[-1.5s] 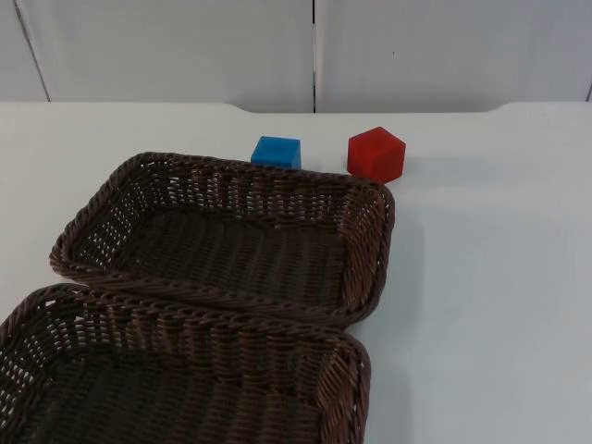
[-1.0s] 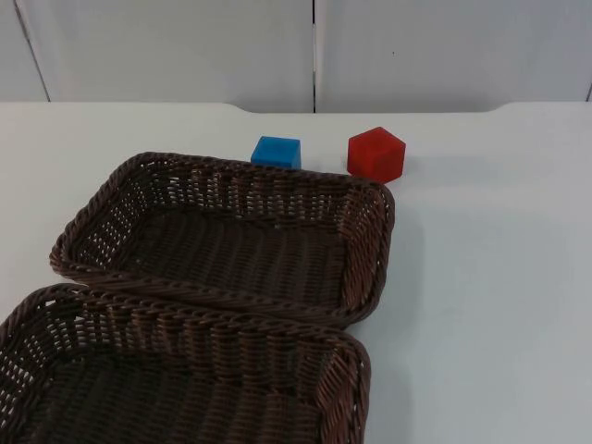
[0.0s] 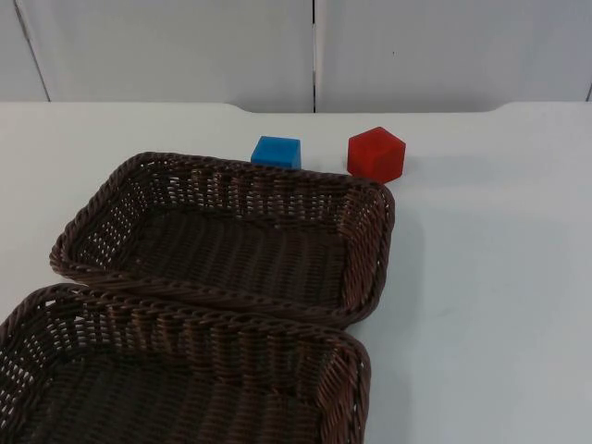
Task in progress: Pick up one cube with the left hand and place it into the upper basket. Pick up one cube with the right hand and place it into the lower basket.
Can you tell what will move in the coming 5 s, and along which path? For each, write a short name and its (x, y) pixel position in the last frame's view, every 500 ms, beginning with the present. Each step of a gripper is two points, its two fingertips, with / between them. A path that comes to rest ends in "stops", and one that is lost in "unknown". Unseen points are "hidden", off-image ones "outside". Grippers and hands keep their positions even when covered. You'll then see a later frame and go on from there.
blue cube: (277, 159) (277, 159) (277, 159) (277, 159) (277, 159) (277, 159) (277, 159) (277, 159) (277, 159) (281, 155) (278, 6)
left gripper: outside outside outside outside (176, 31)/(264, 37) (238, 76)/(320, 85) (242, 123)/(323, 129) (245, 150)/(324, 155) (247, 162)/(322, 168) (256, 151)/(306, 156) outside

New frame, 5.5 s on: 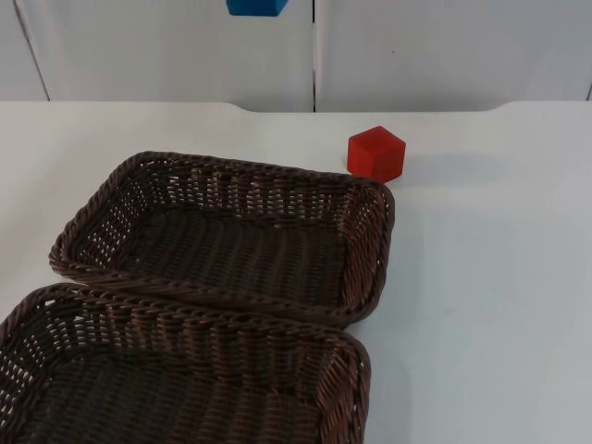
blue cube: (257, 0) (237, 0) (202, 55) (180, 132) (178, 173) (182, 204) (185, 234) (187, 245) stops
left gripper: outside outside (158, 54)/(232, 63) (143, 119)/(217, 128) (142, 160)/(215, 169) (146, 191)/(217, 200) (150, 222)/(220, 231) (142, 234)/(229, 244) (132, 173)/(236, 181) (103, 113)/(215, 118) (60, 83)/(176, 88)

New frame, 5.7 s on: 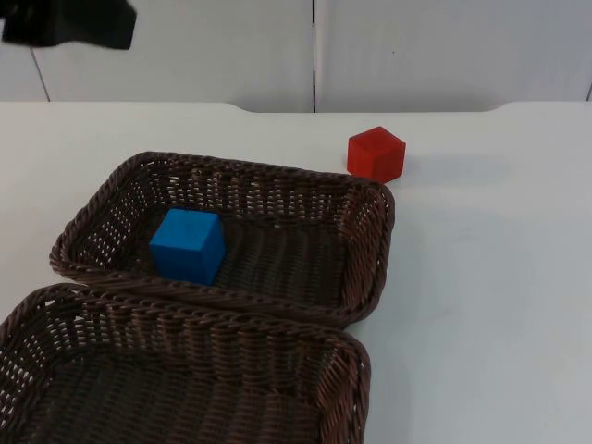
left gripper: (0, 42)/(122, 45) (0, 107)/(57, 106) (0, 140)/(25, 138) (0, 146)/(23, 144) (0, 146)/(24, 144) (0, 146)/(24, 144) (0, 147)/(24, 145) (0, 148)/(24, 146) (0, 150)/(21, 148) (0, 152)/(17, 151) (0, 155)/(12, 153)
right gripper: outside outside outside outside outside outside outside outside (540, 124)/(590, 98) (461, 115)/(533, 90) (387, 122)/(467, 99)

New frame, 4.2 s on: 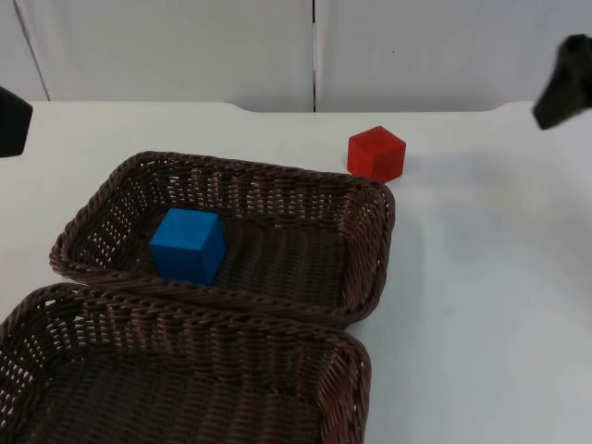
red cube: (376, 154) (376, 154) (376, 154) (376, 154) (380, 133) (389, 78) (398, 23) (427, 1) hidden (354, 31) (337, 74)
left gripper: (0, 151)/(19, 149) (0, 154)/(16, 152) (0, 156)/(9, 155) (0, 158)/(6, 156) stops
right gripper: (540, 124)/(590, 98) (409, 108)/(494, 85) (373, 131)/(449, 108) (346, 153)/(415, 129) (345, 143)/(407, 120) (360, 87)/(412, 67) (376, 31)/(416, 15) outside outside (333, 48)/(365, 19) (315, 92)/(348, 60)

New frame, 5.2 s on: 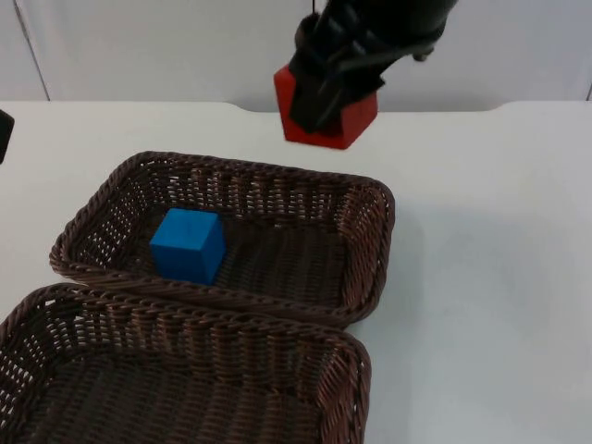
red cube: (326, 103) (288, 207) (256, 293) (258, 355) (244, 387) (226, 411) (208, 435) stops
right gripper: (303, 122)/(337, 88) (268, 231)/(299, 189) (237, 323)/(266, 273) (245, 392)/(268, 333) (228, 416)/(255, 358) (204, 430)/(239, 374) (181, 442)/(222, 389) (198, 402)/(234, 331) (215, 360)/(249, 276) (237, 321)/(278, 233) (281, 277)/(334, 181)

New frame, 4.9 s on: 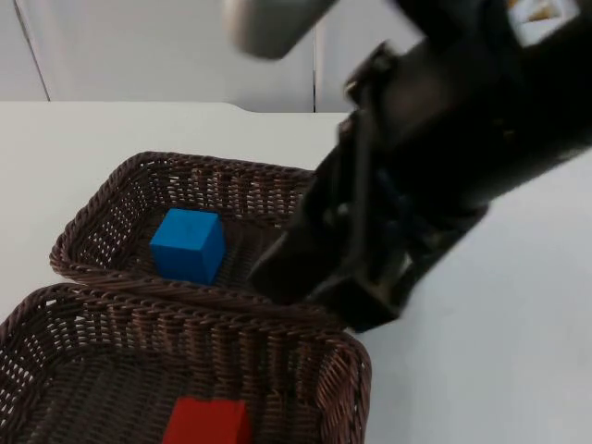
right gripper: (262, 287)/(313, 192) (368, 243)/(424, 138) (486, 225)/(528, 106) outside outside outside outside outside outside outside outside

